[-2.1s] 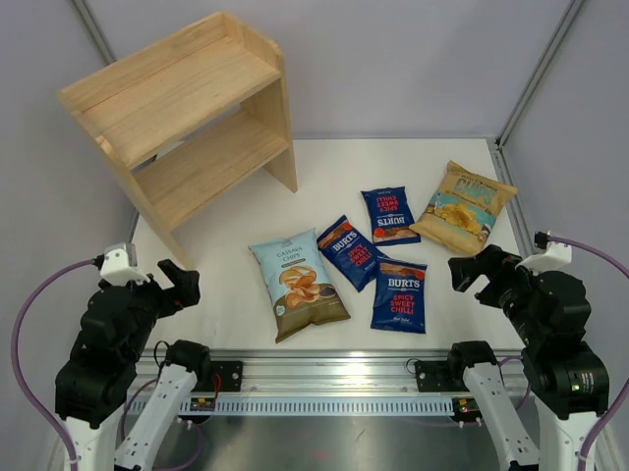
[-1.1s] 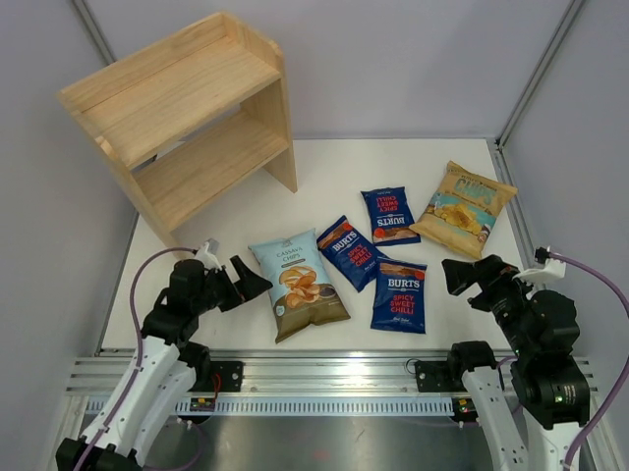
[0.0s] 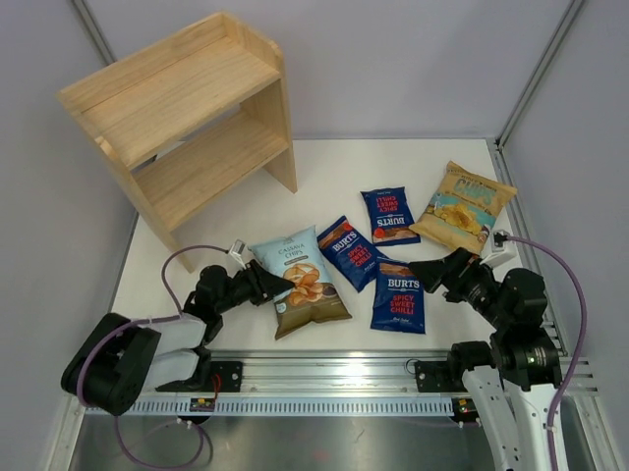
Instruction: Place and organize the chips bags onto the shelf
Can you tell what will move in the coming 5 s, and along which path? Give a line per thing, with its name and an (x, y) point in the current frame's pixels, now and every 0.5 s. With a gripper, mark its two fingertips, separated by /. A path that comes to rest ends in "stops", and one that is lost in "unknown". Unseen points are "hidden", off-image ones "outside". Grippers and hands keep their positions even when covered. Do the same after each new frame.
light blue cassava chips bag: (300, 281) (289, 246) (288, 207) (281, 203) (280, 203) (280, 203) (242, 181) (197, 162) (174, 166) (171, 171) (177, 173)
robot's left gripper: (290, 285)/(294, 282) (276, 251)/(279, 249) (280, 218)/(281, 217) (273, 216)/(273, 214) (274, 219)/(275, 217) (246, 232)/(263, 227) (163, 235)/(194, 236) (158, 242)/(193, 245) (160, 243)/(194, 246) (164, 244)/(198, 246) (172, 246)/(205, 247)
robot's right gripper: (411, 263)/(433, 269) (381, 271)/(389, 281) (326, 273)/(333, 266) (300, 244)/(307, 235) (299, 236)/(304, 230) (298, 231)/(301, 229) (258, 206)/(263, 205) (214, 185)/(220, 186) (177, 193)/(184, 195) (180, 194)/(202, 200) (216, 198)/(240, 205)

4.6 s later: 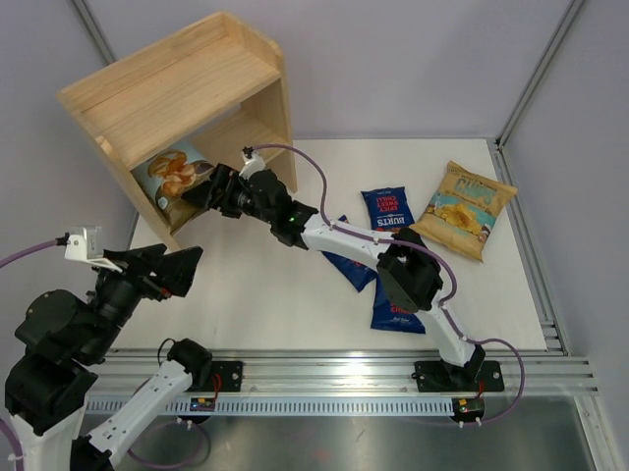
yellow kettle chips bag: (464, 210) (464, 210) (464, 210) (464, 210) (464, 208) (464, 204) (418, 200) (364, 193) (359, 186) (367, 179) (370, 182)
robot's left gripper: (166, 244)/(200, 246) (174, 246)/(207, 247) (209, 248)/(241, 252) (241, 262)/(270, 273) (250, 272)/(276, 287) (248, 270)/(274, 284) (266, 241)/(292, 244) (304, 238)/(320, 240) (323, 249)/(338, 258) (353, 234)/(373, 247) (372, 216)/(381, 220)
robot's right gripper: (186, 196)/(209, 202) (224, 195)/(248, 202) (348, 175)/(373, 187) (469, 206)/(488, 231) (467, 226)/(479, 247) (469, 231)/(470, 233) (436, 213)/(437, 214) (384, 226)/(385, 225) (384, 219)/(384, 218) (388, 220)/(388, 221) (394, 216)/(394, 216)

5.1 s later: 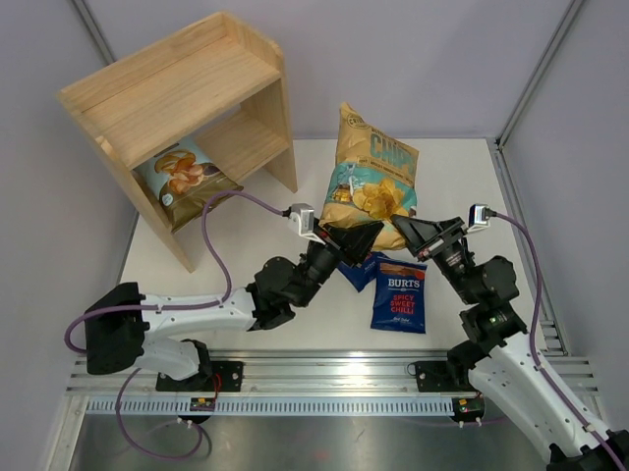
yellow kettle chips bag: (371, 183) (333, 200) (291, 192) (253, 158) (245, 135) (243, 125) (240, 124) (239, 129) stops
robot's left gripper: (373, 218)/(379, 220) (336, 238)/(342, 239) (302, 220)/(308, 219) (266, 175)/(271, 172) (262, 154)/(268, 149) (259, 142)/(265, 137) (257, 149)/(274, 132) (248, 164)/(269, 138) (244, 159)/(256, 142) (244, 157)/(246, 154) (239, 157)/(240, 153)
robot's right gripper: (393, 216)/(393, 217) (410, 221)/(419, 231) (421, 229)/(439, 240) (426, 225)/(445, 234) (423, 227)/(441, 231) (417, 234)/(435, 234) (418, 235)/(435, 234) (403, 226)/(427, 224) (381, 231)/(410, 230) stops

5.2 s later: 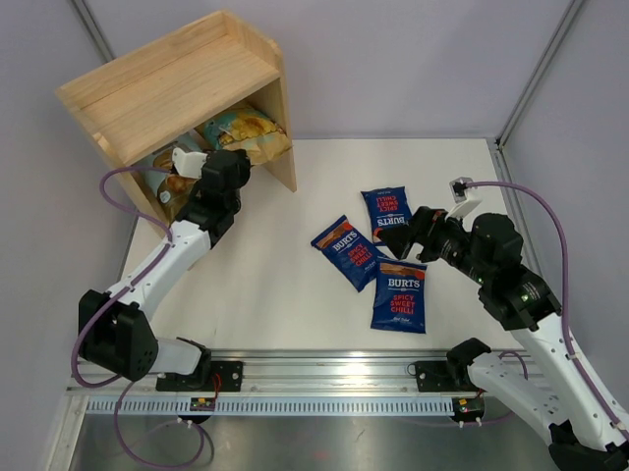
yellow kettle chips bag: (243, 129) (240, 135) (239, 136) stops
dark blue Burts chips bag: (351, 253) (351, 253) (351, 253) (351, 253) (351, 253) (351, 253) (351, 253) (351, 253) (351, 254) (350, 246) (341, 232)
robot's left gripper: (240, 155)/(241, 152) (235, 175)/(242, 159) (226, 178)/(242, 149) (234, 178)/(257, 152) (229, 214)/(258, 199) (268, 276)/(294, 270) (295, 278)/(321, 271) (300, 291)/(326, 285) (292, 297)/(318, 292) (298, 287)/(324, 287) (316, 267)/(339, 272)
robot's right gripper: (380, 232)/(407, 231) (381, 235)/(408, 233) (379, 236)/(407, 234) (367, 236)/(397, 237) (365, 245)/(395, 245) (358, 262)/(385, 263) (358, 256)/(385, 253) (345, 232)/(367, 223) (349, 238)/(352, 237) (353, 226)/(353, 226) (351, 212)/(351, 212)

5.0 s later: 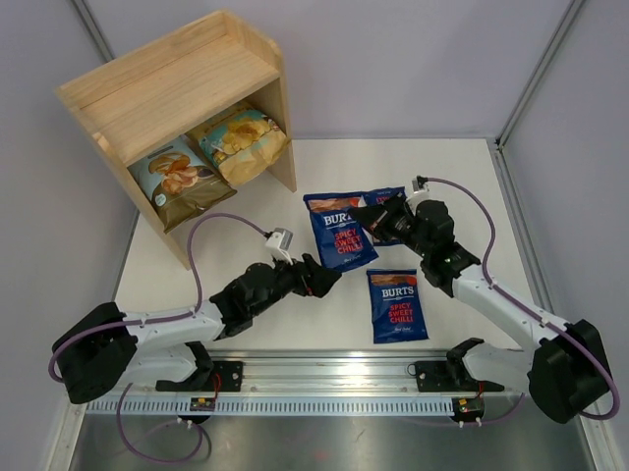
dark blue Burts chips bag: (340, 231) (346, 227) (332, 246) (325, 263) (333, 263) (335, 268) (340, 273) (346, 272) (354, 254) (368, 226) (381, 218)
robot's left gripper: (316, 266)/(340, 272) (339, 254)/(341, 255) (332, 264)/(333, 264) (328, 282)/(328, 282) (345, 288)/(345, 288) (338, 288)/(338, 288) (345, 289)/(345, 289) (352, 292)/(352, 292) (343, 285)/(342, 304) (334, 260)/(339, 282) (359, 234)/(366, 241)
robot's right gripper: (351, 212)/(351, 212) (361, 215)/(361, 215) (367, 212)/(375, 221) (347, 244)/(347, 262) (343, 236)/(332, 260) (366, 238)/(349, 261) (359, 239)/(347, 265) (349, 244)/(343, 262) (347, 227)/(346, 229) (377, 198)/(378, 198) (402, 197)/(403, 197)

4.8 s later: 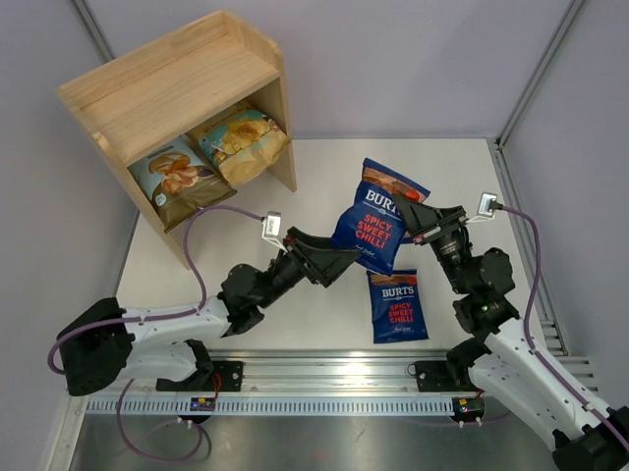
dark blue Burts chips bag: (379, 216) (383, 222) (372, 225) (310, 149) (228, 77) (229, 69) (227, 64) stops
robot's left gripper: (349, 240)/(358, 250) (368, 240)/(371, 243) (360, 241)/(360, 241) (304, 155)/(304, 155) (228, 75)/(228, 75) (234, 70)/(234, 70) (232, 69)/(232, 69) (217, 69)/(233, 43) (188, 90)/(216, 60) (183, 137)/(215, 122) (240, 230)/(263, 241)
robot's right gripper: (397, 196)/(397, 196) (398, 203)/(399, 202) (404, 201)/(419, 200) (427, 205)/(450, 209) (437, 215)/(460, 219) (469, 225)/(491, 228) (472, 233)/(493, 235) (462, 231)/(484, 233) (396, 220)/(432, 224) (398, 219)/(424, 233) (394, 198)/(417, 204)

